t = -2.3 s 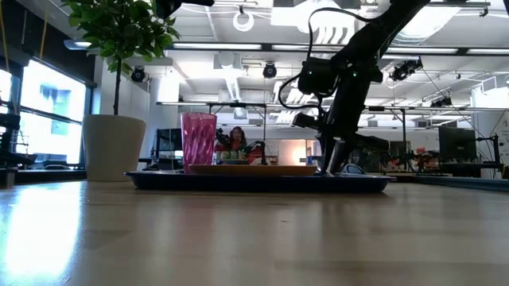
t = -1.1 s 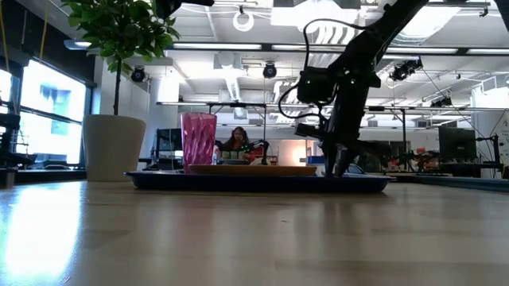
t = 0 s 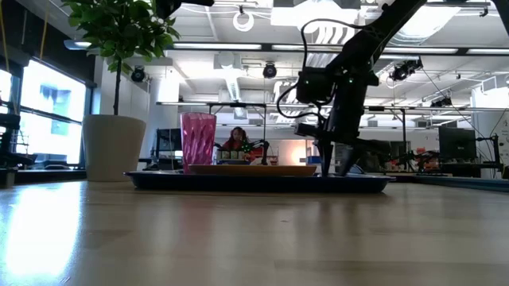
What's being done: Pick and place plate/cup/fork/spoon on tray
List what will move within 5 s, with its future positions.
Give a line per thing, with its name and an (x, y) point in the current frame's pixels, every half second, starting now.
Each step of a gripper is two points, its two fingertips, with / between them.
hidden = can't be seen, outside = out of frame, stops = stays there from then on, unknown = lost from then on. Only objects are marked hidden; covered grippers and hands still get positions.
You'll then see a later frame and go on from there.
robot's right gripper: (326, 179)/(338, 182) (330, 180)/(340, 182) (328, 167)/(337, 169) (327, 128)/(336, 132) (366, 103)/(378, 109) (461, 87)/(482, 92) outside outside outside outside outside

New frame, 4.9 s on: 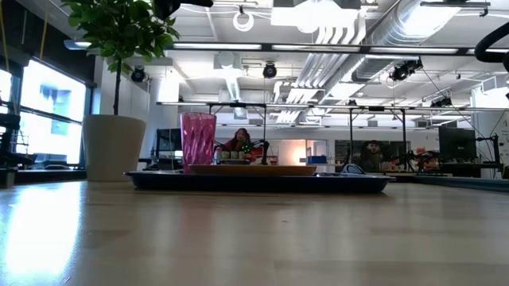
fork with pale handle: hidden hidden hidden hidden hidden hidden hidden (375, 133) (352, 141) (354, 167) (351, 174)
robot's left gripper: (214, 4)/outside (214, 4)/outside (214, 4)/outside (214, 4)/outside (214, 4)/outside (214, 4)/outside (214, 4)/outside (214, 4)/outside (214, 7)/outside (214, 16)/(217, 8) (214, 17)/(217, 8)
robot's right gripper: outside outside outside outside outside outside (427, 132)/(431, 133) (365, 130)/(367, 131) (345, 139)/(347, 140) (349, 166)/(351, 166) (344, 178)/(346, 178)

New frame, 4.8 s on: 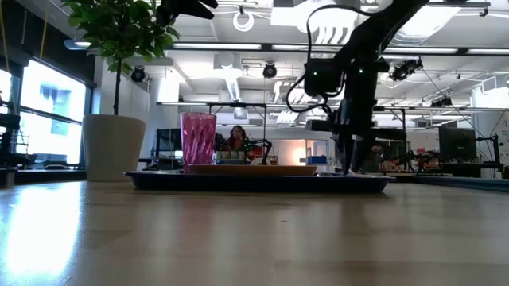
robot's left gripper: (214, 17)/(217, 8) (214, 17)/(217, 8) (214, 17)/(217, 8) (214, 17)/(217, 8) (214, 17)/(217, 8) (214, 17)/(217, 8) (215, 16)/(217, 7) outside (200, 1)/outside (154, 32)/(150, 21) (129, 52)/(123, 42)
robot's right gripper: (348, 173)/(350, 173) (348, 182)/(350, 182) (349, 182)/(352, 182) (353, 182)/(358, 182) (351, 182)/(359, 182) (350, 177)/(357, 177) (342, 164)/(349, 165) (312, 111)/(318, 114) (295, 33)/(298, 39) outside outside

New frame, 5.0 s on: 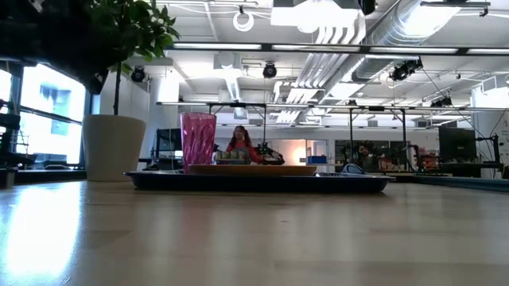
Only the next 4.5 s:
robot's left gripper: (129, 52)/(123, 42) (127, 68)/(120, 58) stops
robot's right gripper: outside outside (380, 15)/(380, 22) (380, 70)/(379, 75) (382, 97)/(381, 102) (386, 111)/(385, 116) (388, 115)/(387, 120) stops

